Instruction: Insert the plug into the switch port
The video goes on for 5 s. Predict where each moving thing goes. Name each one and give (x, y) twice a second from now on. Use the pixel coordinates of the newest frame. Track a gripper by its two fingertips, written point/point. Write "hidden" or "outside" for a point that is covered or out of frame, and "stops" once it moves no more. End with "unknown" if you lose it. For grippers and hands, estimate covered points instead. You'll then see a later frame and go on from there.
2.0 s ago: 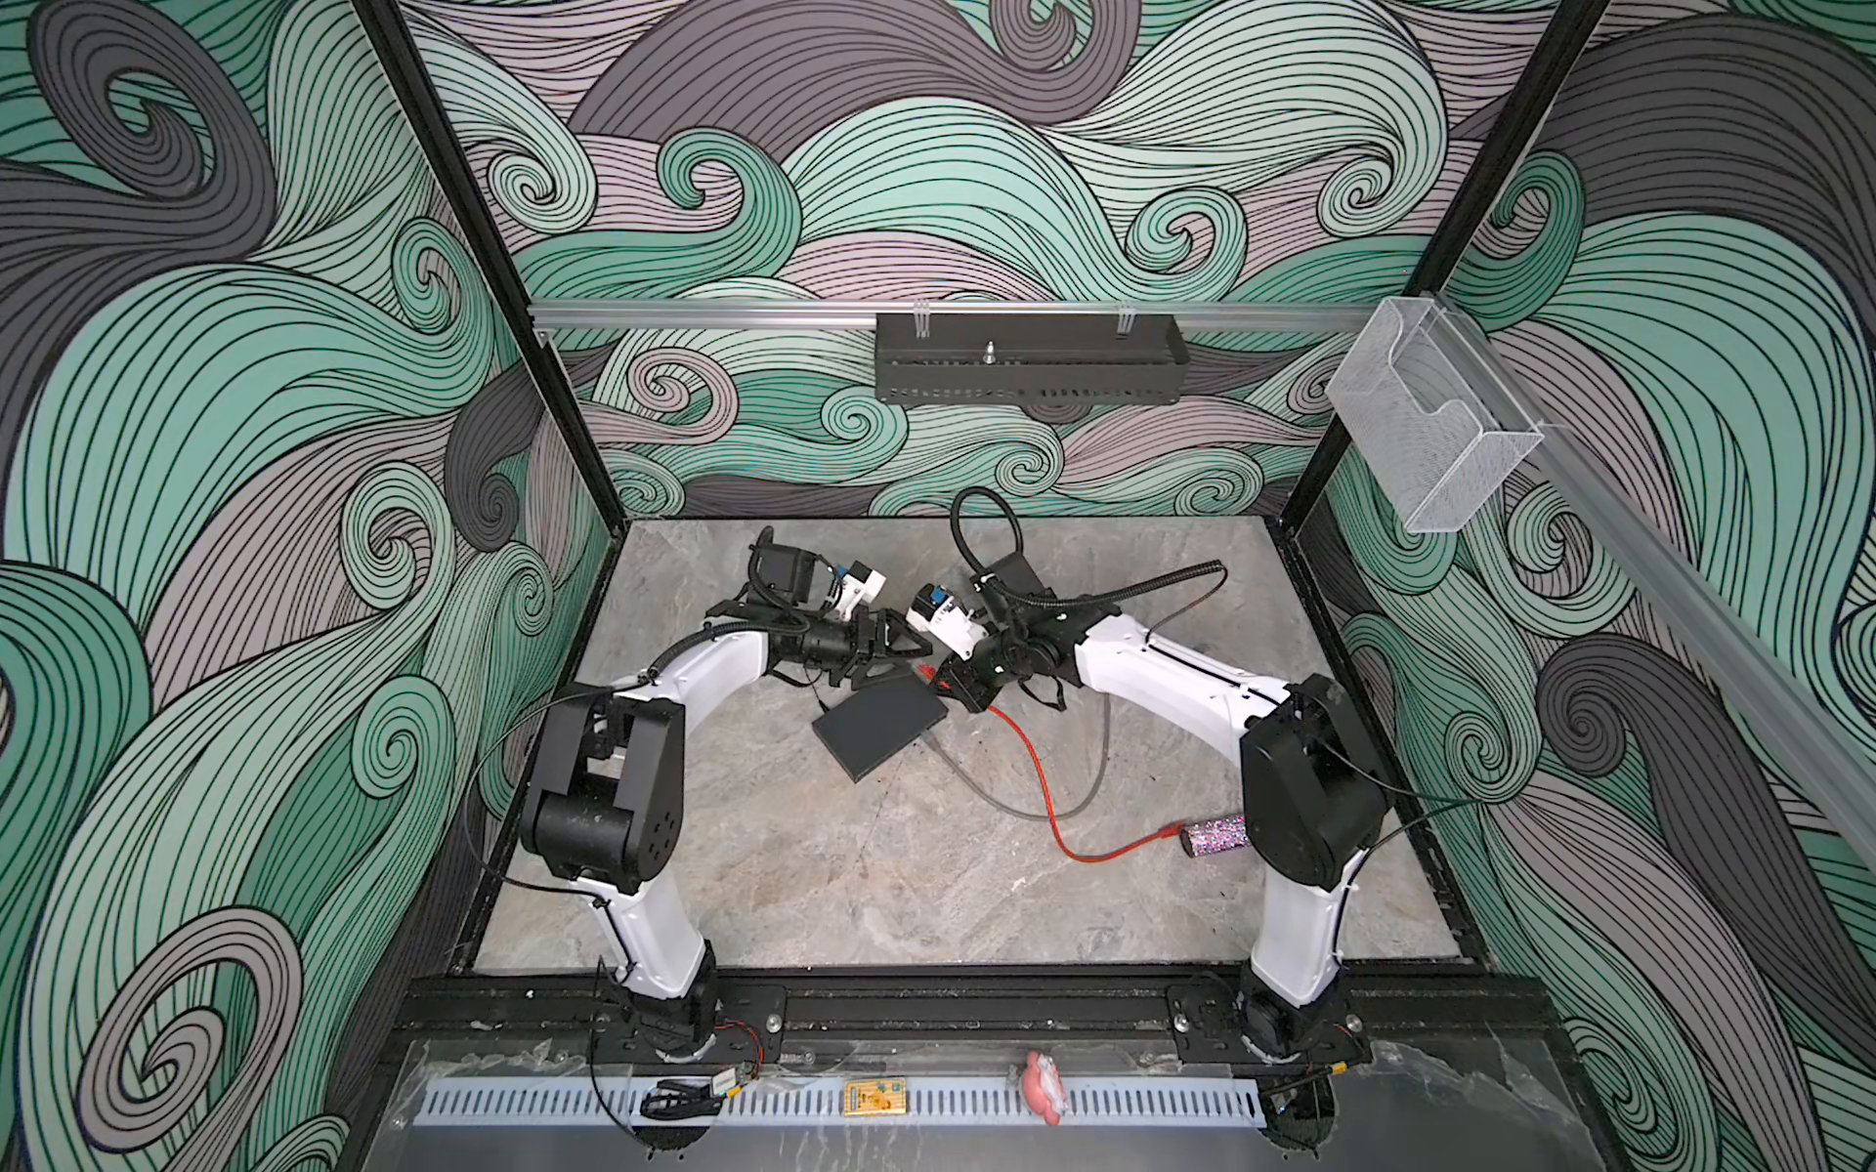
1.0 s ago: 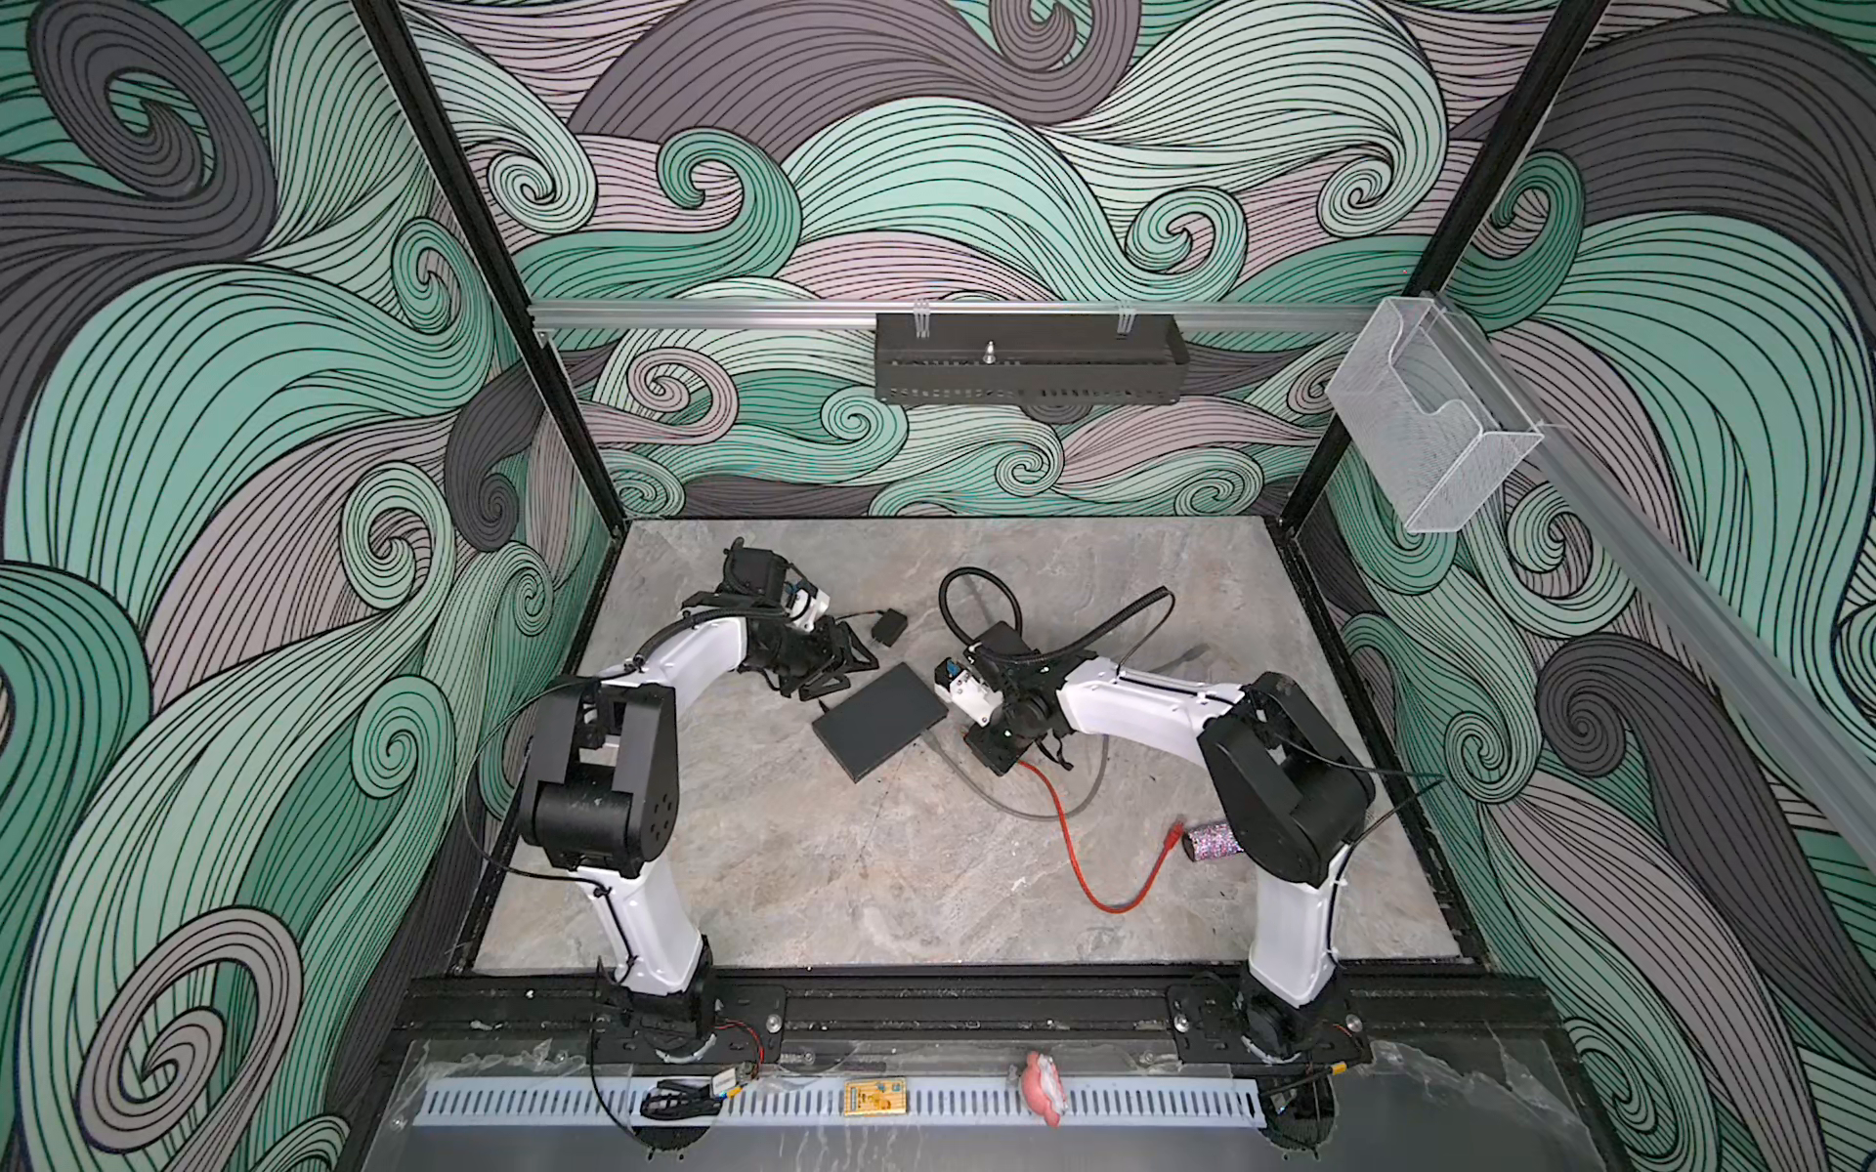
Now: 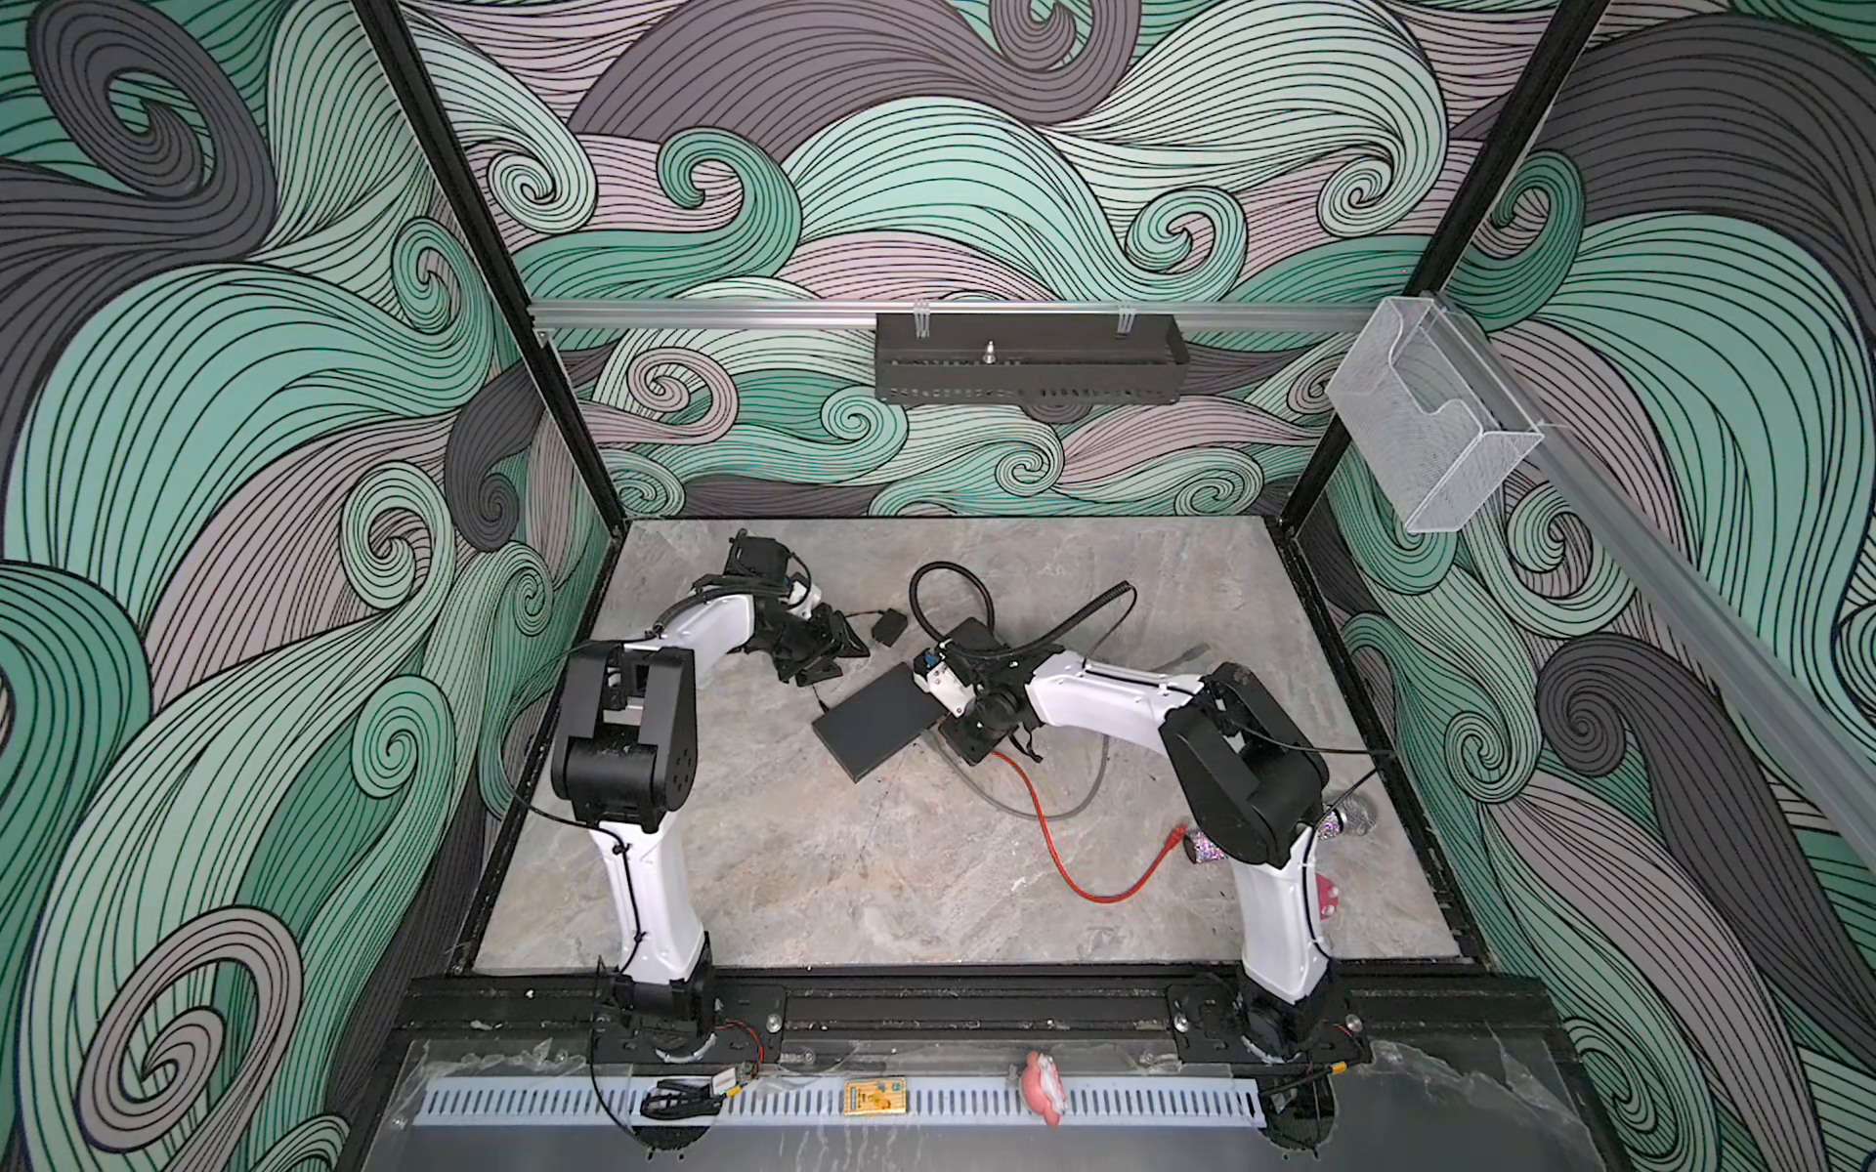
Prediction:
red ethernet cable: (1055, 858) (1051, 856) (1048, 854) (1047, 850) (1046, 851) (1046, 852) (1044, 855) (1033, 871) (1032, 881) stops

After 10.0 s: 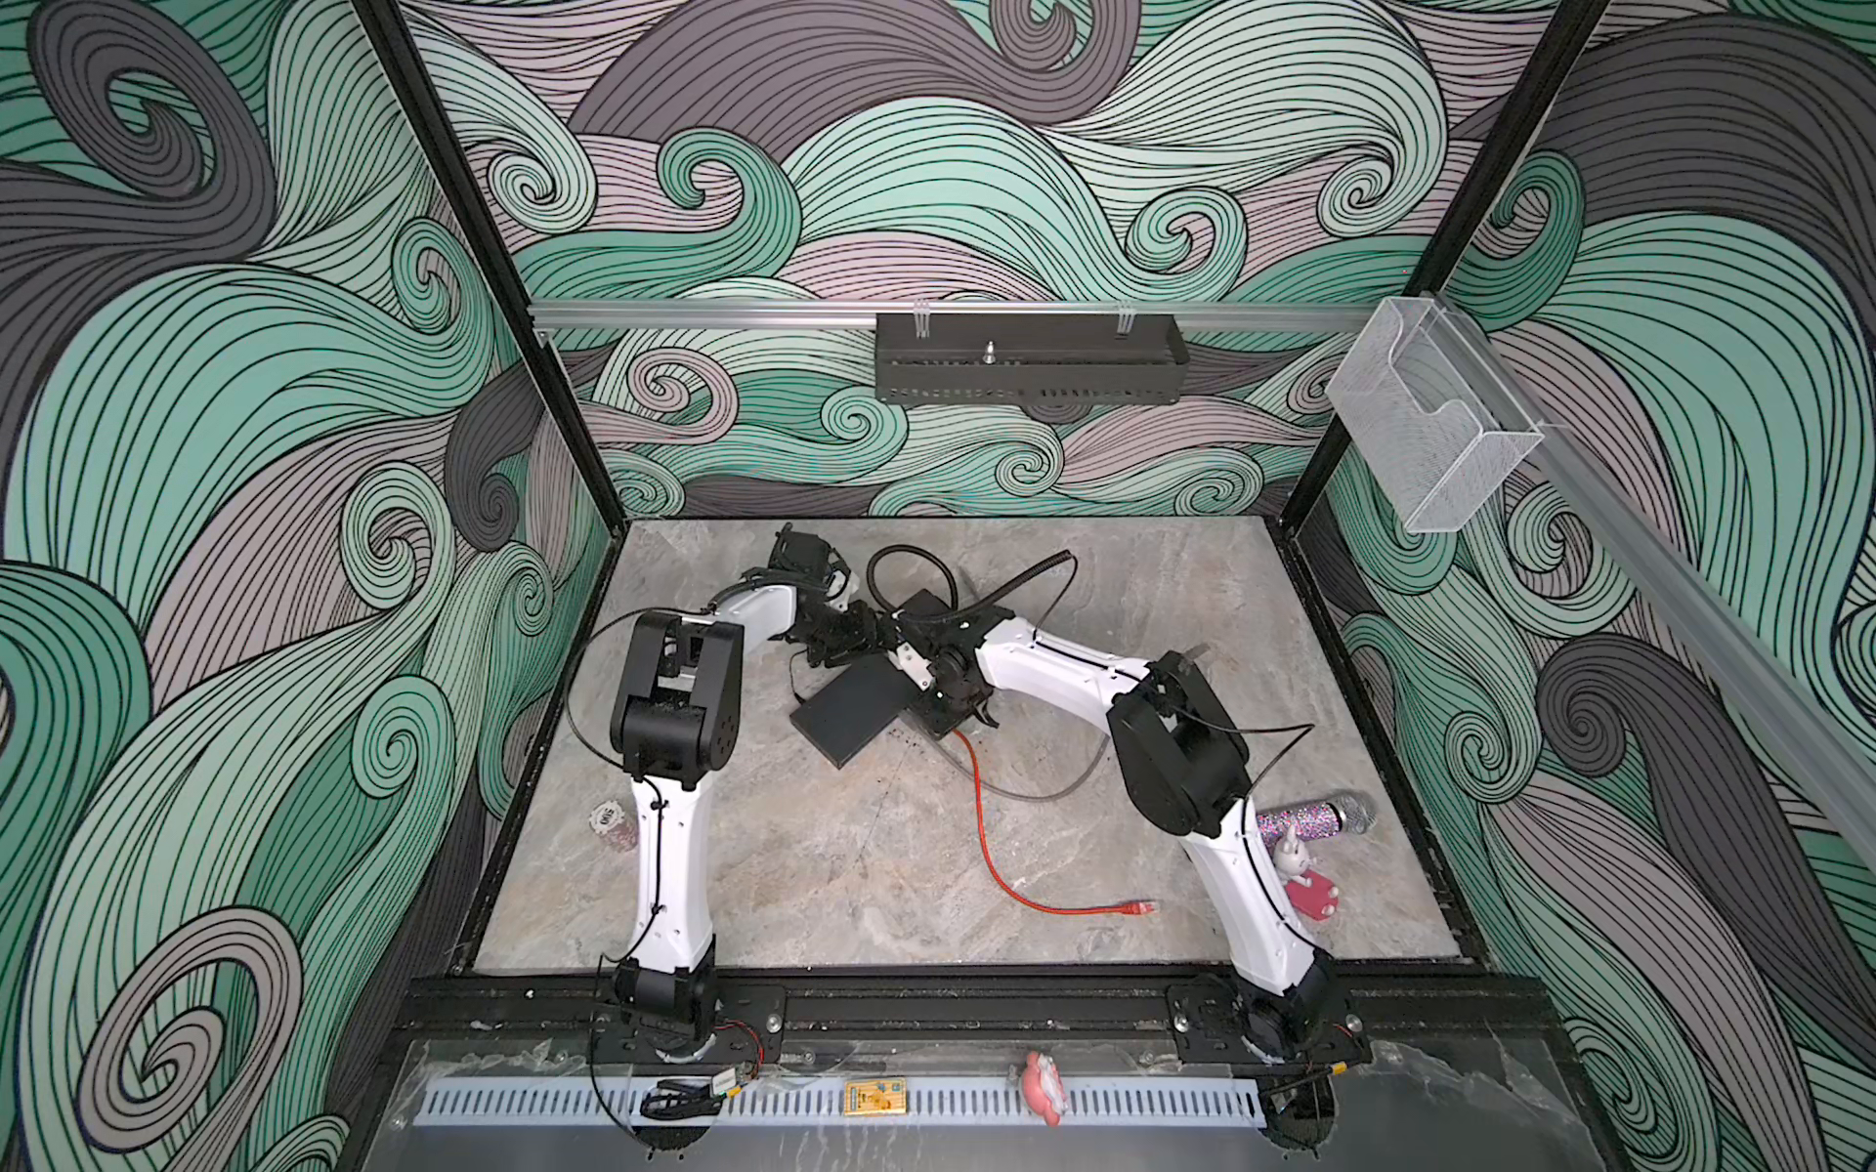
black network switch: (856, 706) (856, 706) (856, 717) (856, 726) (858, 735) (862, 743) stops
red ethernet cable: (997, 873) (997, 873) (1000, 884) (1003, 891) (1005, 888) (1017, 877) (1041, 855) (1043, 853) (1046, 853) stops
black power adapter with cord: (882, 627) (882, 627) (879, 629) (872, 632) (845, 654) (818, 682) (812, 694) stops
left gripper: (847, 662)/(885, 648) (847, 662)/(885, 648) (844, 671)/(885, 658) (835, 680)/(882, 671) (817, 700)/(870, 694) (805, 720)/(862, 714) (803, 727)/(862, 721) (806, 724)/(864, 715) (814, 718)/(870, 709) stops

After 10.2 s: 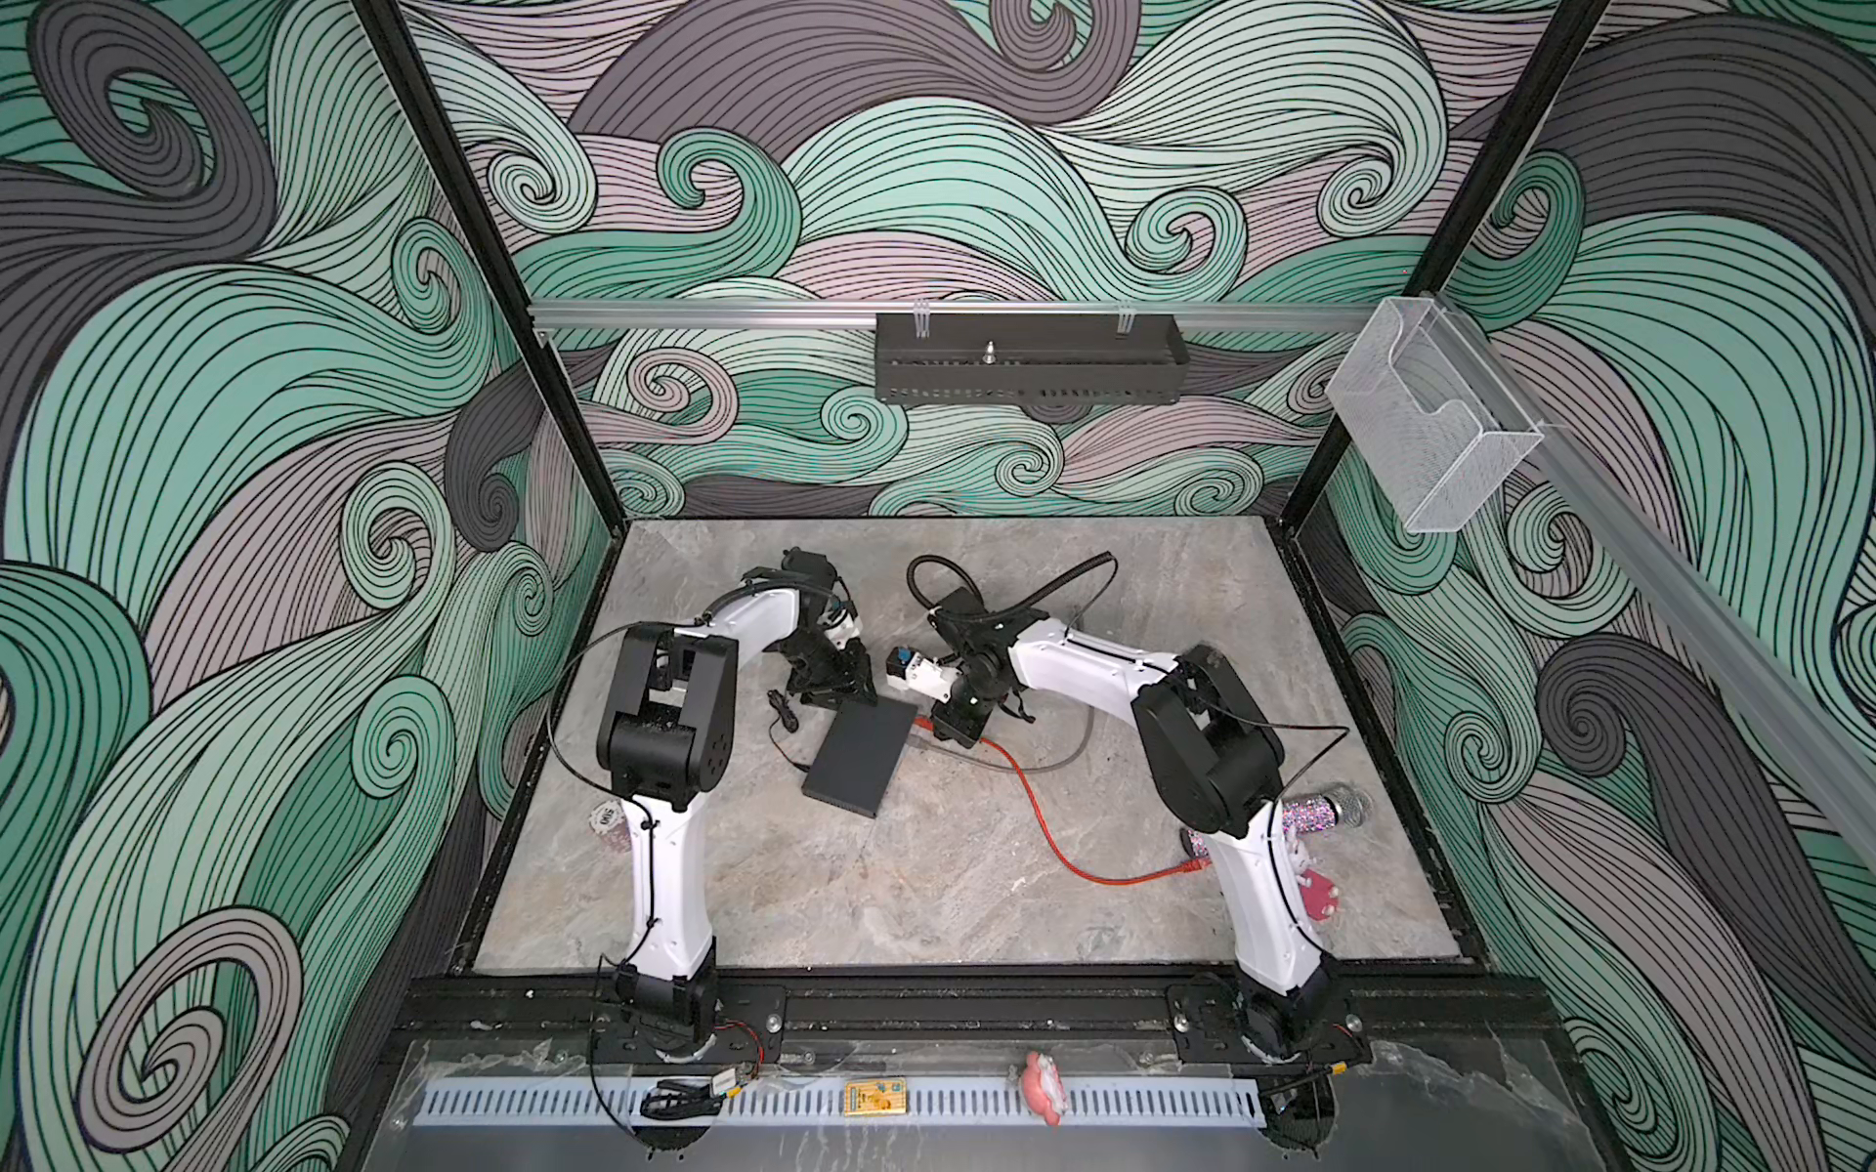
red ethernet cable: (1052, 844) (1052, 844) (1052, 844) (1052, 844) (1052, 846) (1056, 884) (1060, 913) stops
grey ethernet cable: (1091, 709) (1091, 709) (1091, 709) (1091, 709) (1091, 709) (1098, 744) (1128, 785) stops
left gripper: (824, 709)/(873, 703) (824, 709)/(873, 703) (824, 709)/(873, 703) (824, 709)/(873, 703) (824, 709)/(873, 703) (847, 711)/(893, 703) (870, 716)/(914, 708) stops
right gripper: (932, 732)/(938, 721) (932, 732)/(938, 721) (932, 735)/(941, 718) (932, 738)/(943, 716) (932, 742)/(946, 717) (922, 732)/(939, 710) (935, 731)/(952, 710) (969, 756)/(986, 736) (973, 797)/(993, 774) stops

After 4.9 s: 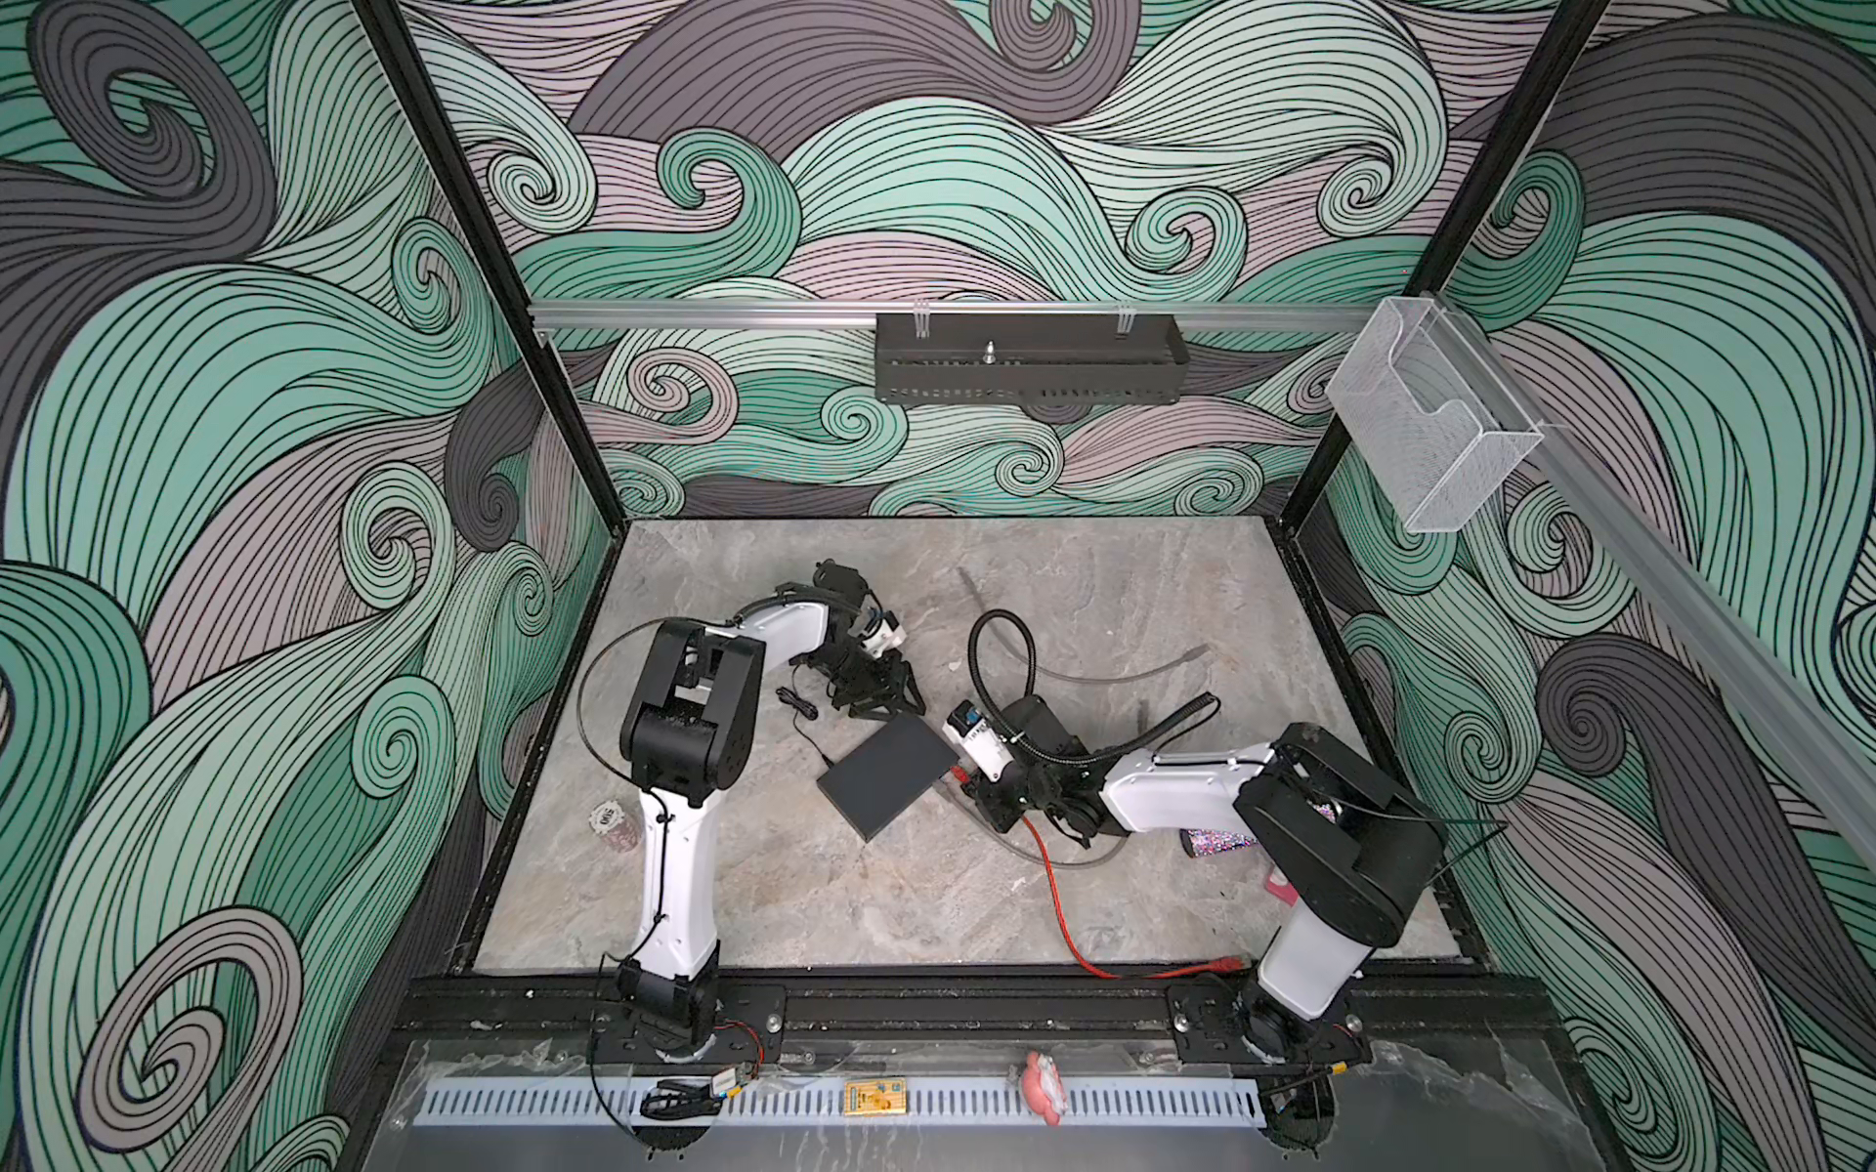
black power adapter with cord: (812, 703) (812, 703) (812, 703) (812, 703) (810, 703) (806, 709) (806, 718) (805, 728) stops
left gripper: (876, 718)/(920, 709) (876, 718)/(920, 709) (875, 720)/(919, 711) (873, 721)/(917, 712) (857, 730)/(904, 721) (835, 744)/(888, 738) (839, 747)/(890, 741) stops

